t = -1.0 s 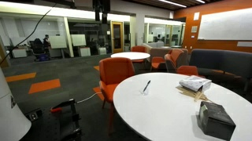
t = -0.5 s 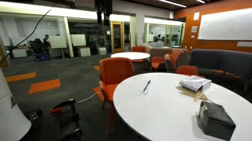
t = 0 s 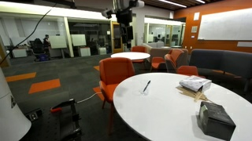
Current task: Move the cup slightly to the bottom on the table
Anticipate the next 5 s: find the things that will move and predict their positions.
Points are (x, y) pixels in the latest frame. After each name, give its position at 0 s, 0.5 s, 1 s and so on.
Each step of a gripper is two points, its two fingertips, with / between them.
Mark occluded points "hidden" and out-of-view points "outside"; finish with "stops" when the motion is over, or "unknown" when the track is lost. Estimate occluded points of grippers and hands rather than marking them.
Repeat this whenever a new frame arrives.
clear plastic cup: (144, 88) (144, 88) (144, 88) (144, 88) (144, 88) (145, 88) (148, 90) (149, 103) (150, 109) (147, 108) (147, 108)
dark blue pen: (146, 86) (146, 86) (146, 86) (146, 86) (146, 86) (147, 86) (150, 88) (150, 99) (153, 106) (150, 104) (150, 104)
gripper: (129, 48)/(124, 43) (139, 71)/(136, 66) (144, 80)/(143, 74) (144, 87)/(144, 81) (144, 91)/(144, 85) (143, 94)/(144, 91) (146, 96)/(146, 96) (149, 105)/(149, 105) (149, 108)/(149, 108) (148, 107)/(148, 104) (147, 85)/(146, 77)

